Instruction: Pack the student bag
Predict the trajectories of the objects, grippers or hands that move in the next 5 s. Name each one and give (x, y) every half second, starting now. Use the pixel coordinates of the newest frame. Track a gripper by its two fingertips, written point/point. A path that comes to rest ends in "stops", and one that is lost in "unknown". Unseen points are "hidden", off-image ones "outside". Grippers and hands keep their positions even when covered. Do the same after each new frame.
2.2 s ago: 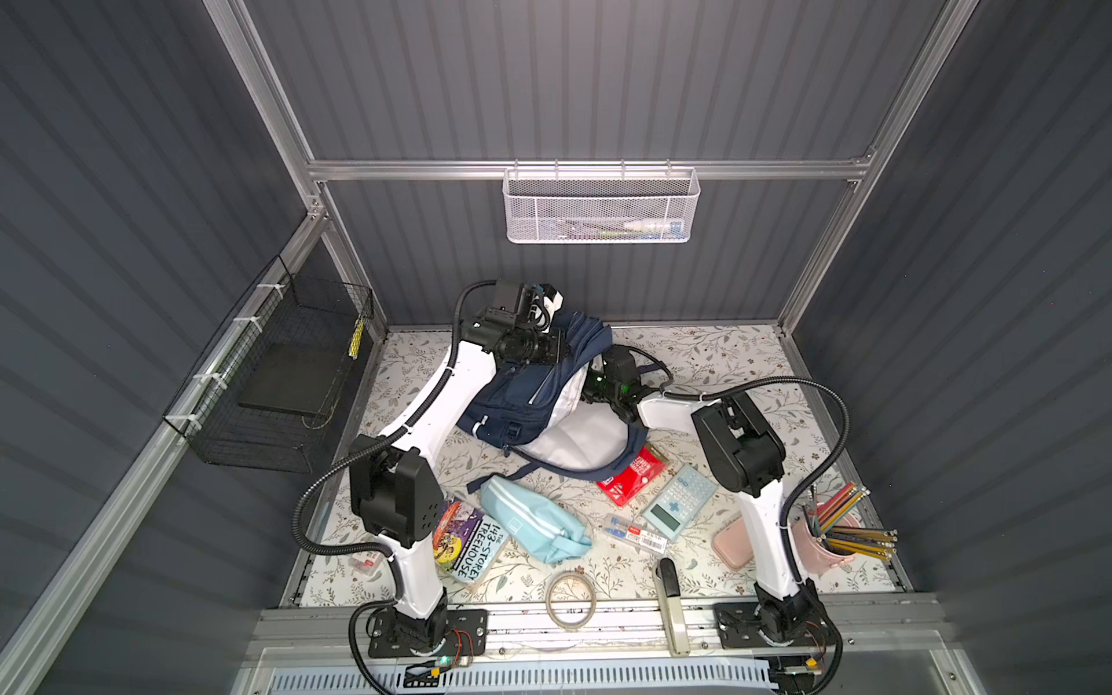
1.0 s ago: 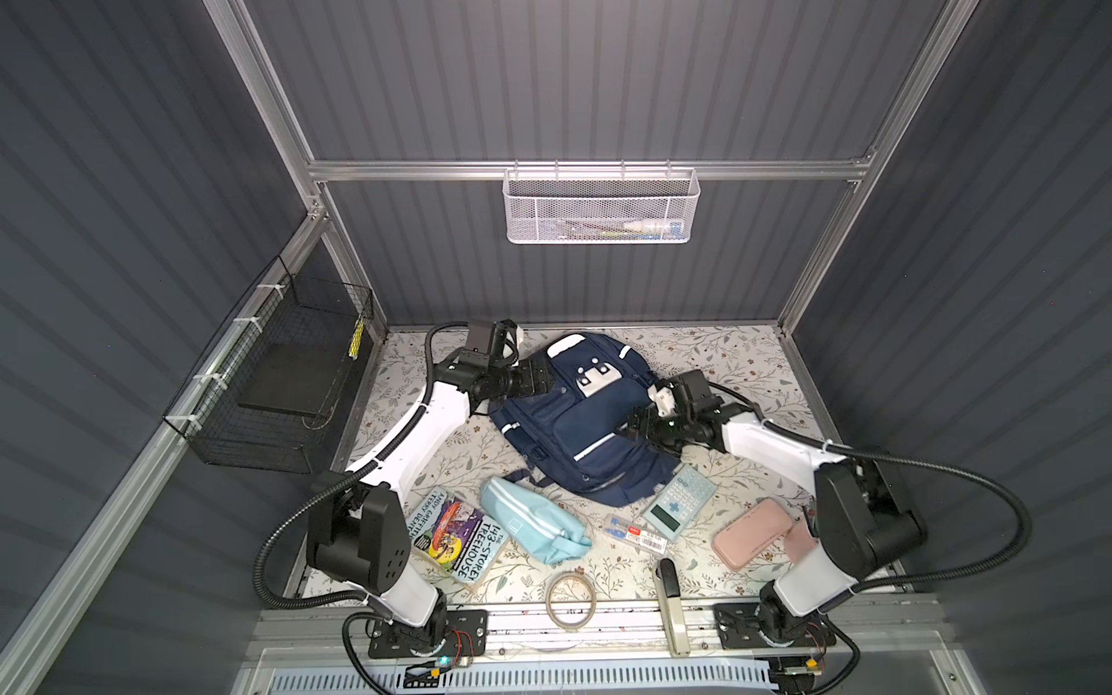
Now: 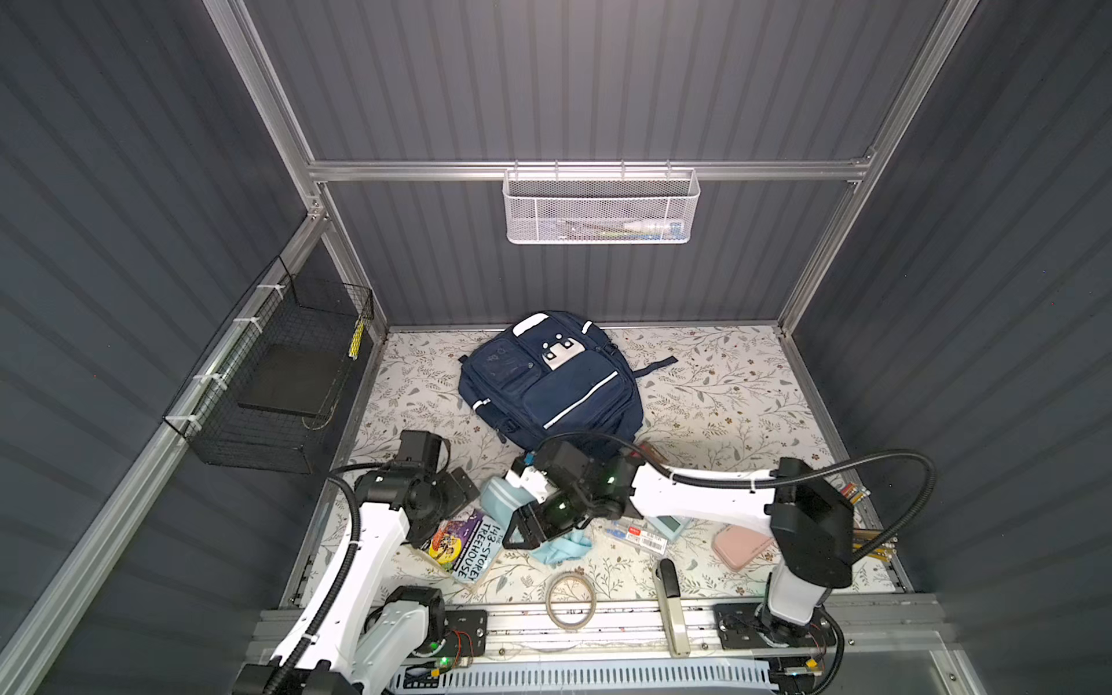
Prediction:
colourful paperback book: (453, 535) (451, 538) (457, 537) (456, 534) (460, 522) (463, 510) (467, 498) (470, 489) (475, 481) (482, 475) (537, 451)
light blue pencil pouch: (535, 521) (543, 516) (572, 497) stops
robot's left gripper: (433, 527)/(471, 495) (434, 548)/(465, 515) (447, 524)/(474, 498) (435, 530)/(467, 503) (431, 543)/(460, 511) (446, 506)/(464, 480) (449, 482)/(472, 458) (441, 492)/(468, 472) (452, 480)/(462, 469) (458, 486)/(471, 473) (443, 439)/(478, 417)
robot's right gripper: (504, 546)/(525, 536) (493, 529)/(514, 524) (511, 497)/(538, 490) (484, 521)/(509, 516) (479, 520)/(504, 516) (475, 520)/(500, 517) (480, 507)/(503, 510) (478, 495)/(503, 500) (474, 476)/(495, 485) (483, 489)/(489, 490) (522, 474)/(527, 475)

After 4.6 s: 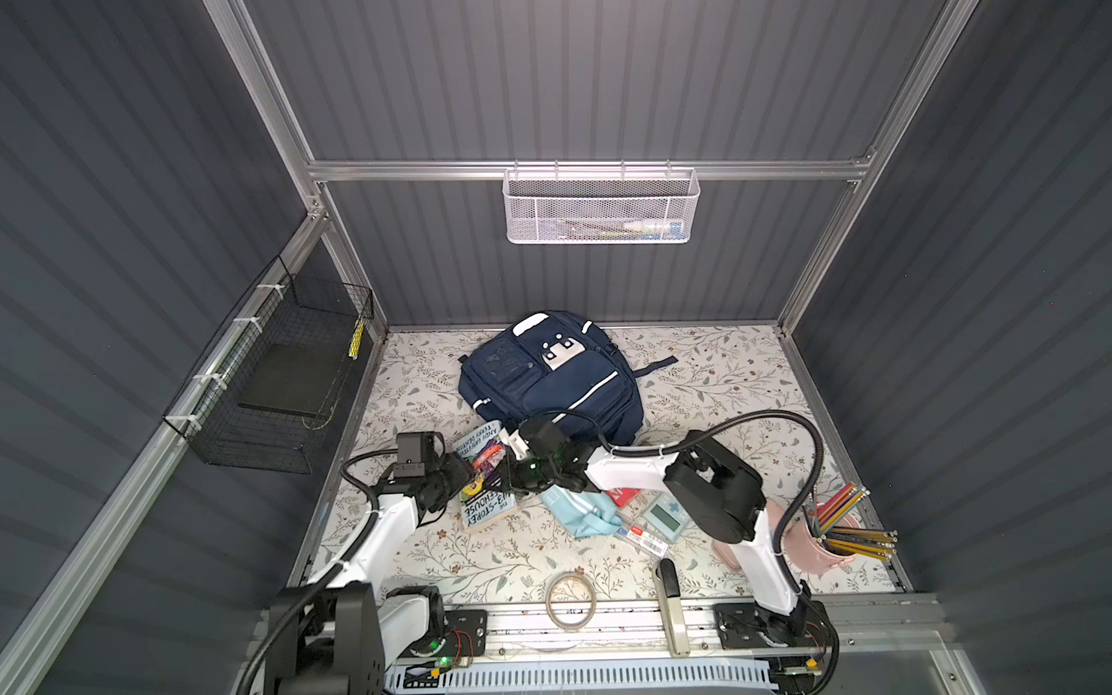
colourful paperback book: (483, 474) (551, 445) (674, 414) (692, 422) (646, 428) (589, 390) hidden hidden hidden hidden hidden
robot's left gripper: (454, 484)/(472, 467) (463, 430)/(499, 413) (568, 402)/(604, 416) (580, 400)/(601, 412) (572, 349)/(572, 349) (575, 351)/(575, 351) (579, 354)/(579, 354) (581, 359)/(582, 359) (582, 360)/(582, 360) (587, 366)/(587, 366) (548, 375)/(581, 365)
robot's right gripper: (482, 488)/(488, 489) (552, 460)/(557, 461) (680, 420)/(685, 423) (692, 440)/(696, 444) (646, 437)/(649, 441) (583, 385)/(585, 389) (568, 374)/(580, 387) (587, 404)/(612, 411) (578, 422)/(599, 421) (569, 404)/(589, 411) (611, 442)/(637, 449)

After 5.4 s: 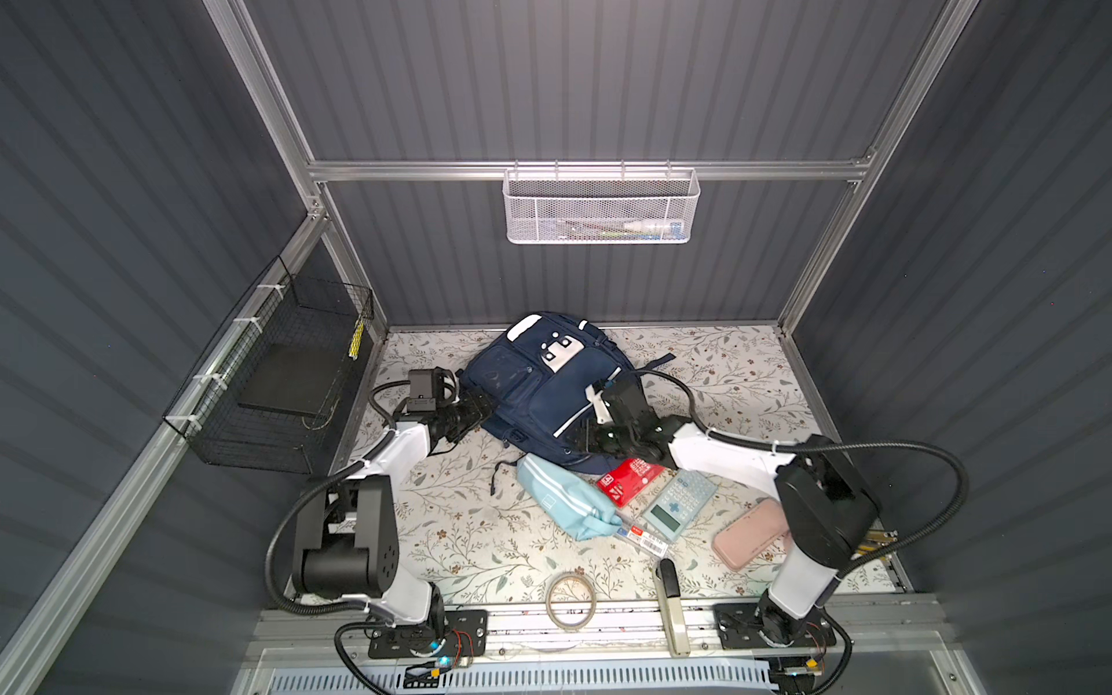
navy blue backpack: (551, 391) (553, 389) (565, 384) (567, 384) (568, 385) (564, 388) (556, 391) (548, 390) (540, 389) (532, 387) (526, 392)
robot's left gripper: (477, 419)/(500, 401) (496, 427)/(513, 410) (516, 419)/(516, 419) (518, 410)/(518, 410) (517, 418)/(517, 418) (507, 424)/(507, 424) (502, 425)/(502, 425) (478, 419)/(494, 395) (513, 457)/(526, 431) (520, 440)/(522, 436) (505, 436)/(506, 432)
robot's right gripper: (563, 439)/(581, 440) (523, 483)/(536, 481) (520, 449)/(539, 446) (521, 449)/(544, 445) (533, 441)/(535, 441) (556, 458)/(558, 457) (621, 461)/(622, 461) (567, 459)/(569, 458) (526, 452)/(528, 451) (551, 455)/(553, 455) (596, 432)/(597, 432)

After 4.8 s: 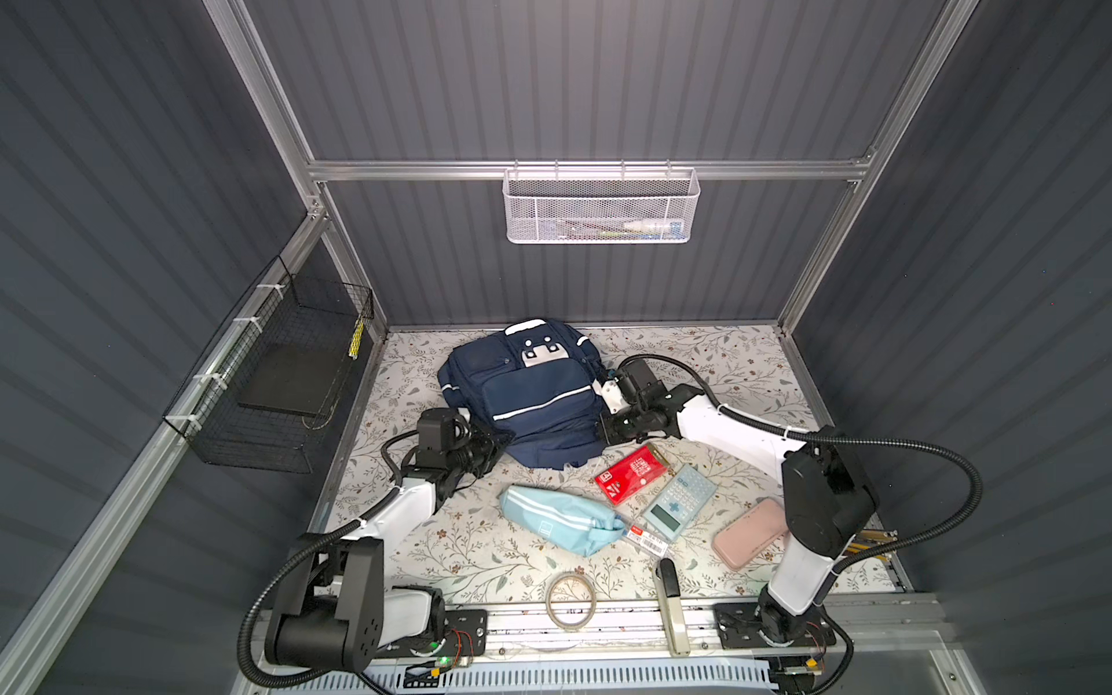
navy blue backpack: (526, 391) (526, 393) (532, 396) (532, 395) (532, 395) (541, 396) (552, 398) (556, 401) (556, 401) (550, 399) (545, 398)
robot's left gripper: (510, 437)/(511, 433) (491, 436)/(501, 413) (506, 455)/(521, 430) (520, 453)/(531, 433) (520, 429)/(520, 429) (505, 441)/(505, 441) (497, 434)/(497, 434) (468, 414)/(484, 395) (523, 407)/(546, 389) (544, 433)/(564, 417) (567, 424)/(583, 411)
robot's right gripper: (597, 434)/(599, 434) (591, 442)/(593, 441) (550, 452)/(552, 452) (539, 458)/(541, 457) (589, 427)/(591, 427) (612, 418)/(614, 419) (623, 437)/(625, 437) (589, 456)/(609, 454) (609, 394)/(643, 406) (595, 400)/(610, 410) (595, 399)/(597, 401)

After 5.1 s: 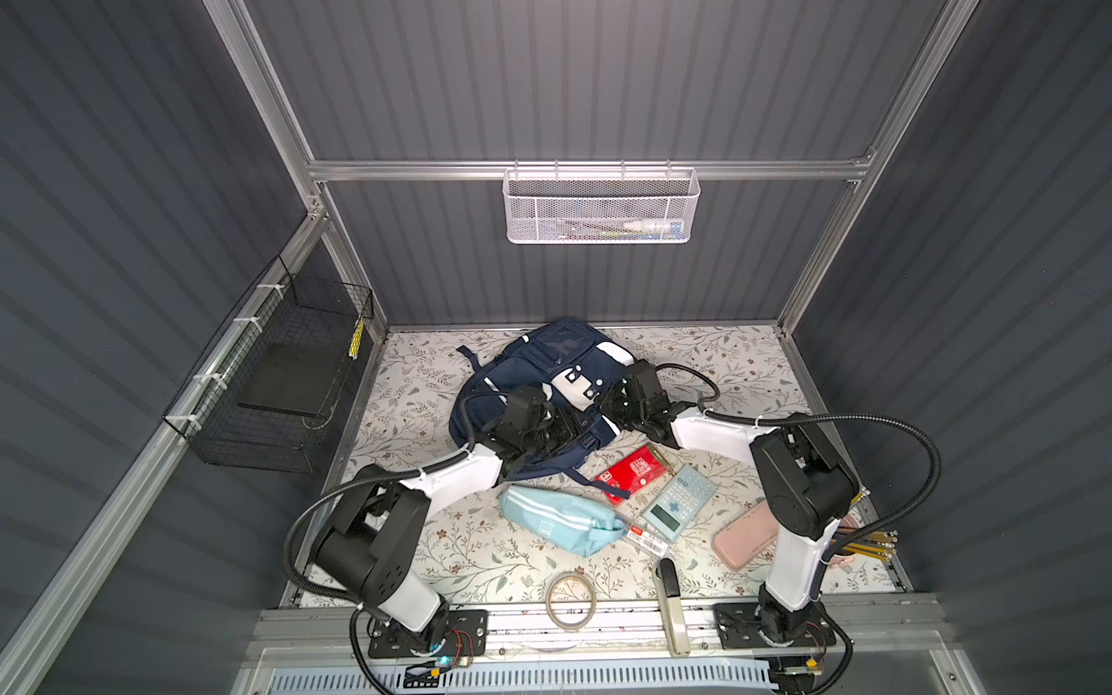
navy blue backpack: (544, 398) (544, 398) (546, 400) (546, 406) (549, 405) (549, 405) (550, 405) (553, 405) (557, 405) (572, 400) (577, 401)
robot's left gripper: (576, 432)/(592, 419) (592, 437)/(601, 427) (596, 437)/(597, 437) (568, 445)/(576, 439) (577, 439)/(591, 431) (591, 446)/(605, 440) (596, 446)/(599, 446) (588, 450)/(589, 450) (563, 451)/(564, 451) (552, 453)/(553, 453) (553, 443)/(554, 443)
robot's right gripper: (595, 401)/(597, 403) (596, 404)/(599, 406) (600, 408)/(603, 410) (604, 412)/(606, 414) (603, 411)/(605, 413) (602, 412)/(605, 414) (605, 411)/(607, 413) (604, 412)/(607, 414) (613, 403)/(615, 405) (621, 389)/(647, 391) (573, 443)/(580, 424)

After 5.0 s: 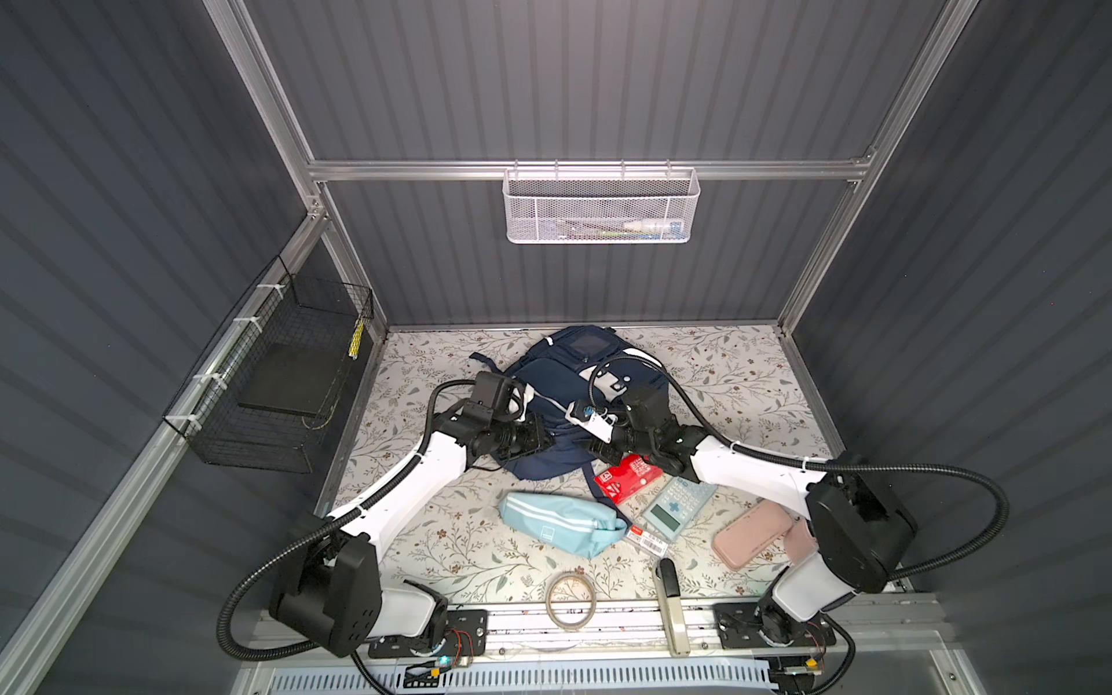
red flat packet: (629, 474) (629, 474) (636, 469) (645, 462) (646, 462) (651, 458) (666, 446) (672, 441) (672, 441) hidden hidden
robot's left gripper: (554, 442)/(555, 442) (514, 429)/(515, 429) (525, 429)/(526, 428) (560, 448)/(561, 448) (548, 445)/(549, 444) (508, 434)/(509, 434) (539, 450)/(540, 450) (538, 452)/(539, 452) (495, 435)/(496, 434) (459, 425)/(483, 407) (544, 430)/(582, 443)
robot's right gripper: (574, 443)/(581, 422) (577, 437)/(578, 436) (601, 427)/(605, 414) (582, 445)/(588, 421) (574, 438)/(575, 436) (586, 435)/(587, 433) (583, 442)/(587, 420) (557, 440)/(557, 438) (562, 445)/(562, 443) (559, 440)/(561, 422) (602, 456)/(619, 426)

